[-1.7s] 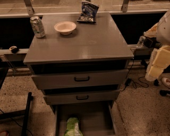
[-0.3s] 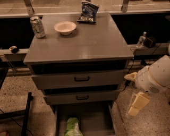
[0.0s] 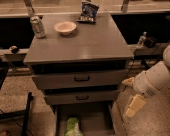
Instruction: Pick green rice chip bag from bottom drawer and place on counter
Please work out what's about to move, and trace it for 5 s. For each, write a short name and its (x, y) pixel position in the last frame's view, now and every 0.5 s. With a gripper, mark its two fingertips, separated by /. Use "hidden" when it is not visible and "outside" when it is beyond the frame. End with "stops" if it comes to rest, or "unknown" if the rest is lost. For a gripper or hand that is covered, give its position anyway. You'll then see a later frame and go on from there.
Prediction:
robot gripper: (122, 82)/(126, 117) (118, 96)/(121, 129) (115, 102)/(116, 132) (111, 104)/(110, 131) (108, 103)/(108, 129) (108, 105)/(106, 129) (109, 108)/(104, 128) (110, 111)/(103, 128) (104, 114)/(98, 131) (96, 117)/(90, 135) (92, 117)/(85, 135)

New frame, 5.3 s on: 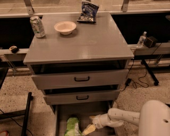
green rice chip bag: (73, 129) (73, 129) (73, 129) (73, 129) (73, 129) (72, 129) (71, 128) (73, 126) (77, 125) (80, 124) (84, 124)
robot gripper: (90, 117)/(83, 134) (88, 118)/(80, 133) (87, 120)/(79, 133) (84, 122)/(77, 134) (82, 124)/(75, 135) (80, 125)/(73, 135) (77, 127)/(73, 134) (79, 125)/(75, 132) (82, 123)/(79, 131) (87, 123)/(83, 132) (91, 122)/(88, 132)

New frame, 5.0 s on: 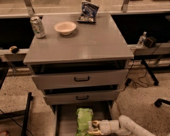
green rice chip bag: (84, 124) (81, 122) (79, 120) (86, 109) (87, 105) (97, 75) (109, 51) (109, 45) (104, 38) (98, 31) (89, 25)
robot gripper: (91, 122)/(88, 132) (91, 120)/(88, 132) (92, 117)/(89, 130) (99, 108)/(94, 122) (100, 104)/(96, 118) (109, 77)/(104, 90) (119, 56)/(112, 68) (118, 50)/(110, 62) (111, 44)/(103, 55) (104, 36)/(96, 47) (95, 28)/(87, 39)

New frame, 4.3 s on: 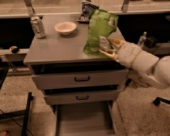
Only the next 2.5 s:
green rice chip bag: (101, 33) (92, 27) (84, 22) (80, 28) (88, 38) (89, 38)
robot gripper: (107, 39)/(99, 50) (98, 31)/(90, 42) (89, 22)/(81, 33) (85, 14)/(74, 29) (94, 6)/(70, 39) (108, 7)/(82, 41)

